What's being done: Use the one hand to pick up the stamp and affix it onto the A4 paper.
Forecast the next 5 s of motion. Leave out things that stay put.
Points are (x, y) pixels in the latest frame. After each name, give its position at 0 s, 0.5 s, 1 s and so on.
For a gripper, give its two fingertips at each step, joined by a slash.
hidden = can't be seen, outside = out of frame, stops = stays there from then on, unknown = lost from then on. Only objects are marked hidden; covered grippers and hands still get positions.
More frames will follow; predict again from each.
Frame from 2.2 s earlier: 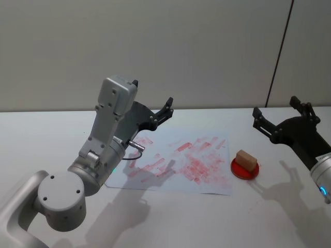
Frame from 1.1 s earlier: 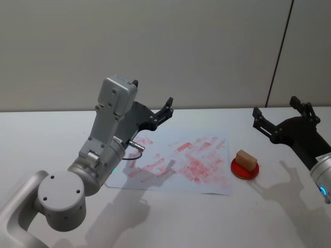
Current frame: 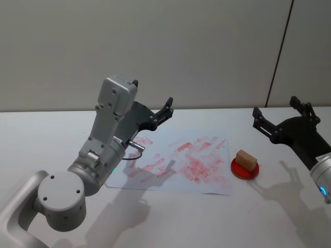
robot's right gripper: (257, 111)/(292, 100) (257, 111)/(292, 100) (257, 111)/(292, 100) (257, 111)/(292, 100) (257, 111)/(292, 100) (257, 111)/(292, 100) (257, 111)/(292, 100) (257, 111)/(292, 100) (262, 126)/(296, 114) (268, 150)/(301, 138) (254, 162)/(283, 148)

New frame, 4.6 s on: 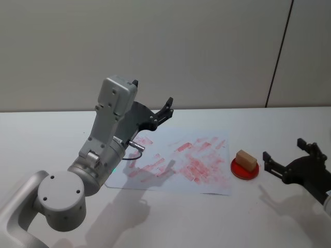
wooden block stamp: (246, 161) (246, 161) (246, 161) (246, 161) (241, 157) (228, 149) (215, 140) (203, 156) (198, 165) (205, 150) (230, 140)
robot's right gripper: (266, 156)/(298, 143) (250, 163)/(279, 149) (239, 164)/(265, 150) (235, 161)/(255, 150) (239, 158)/(247, 153) (236, 146)/(242, 143) (212, 134)/(217, 130) (196, 158)/(201, 154) (193, 168)/(198, 164) (198, 149)/(203, 145) (225, 135)/(231, 131)

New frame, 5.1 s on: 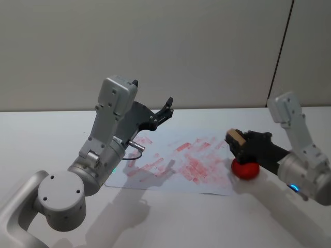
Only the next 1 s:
wooden block stamp: (236, 139) (246, 153) (245, 158)
robot's right gripper: (230, 138)/(236, 134) (241, 152)/(246, 149) (238, 158)/(244, 154)

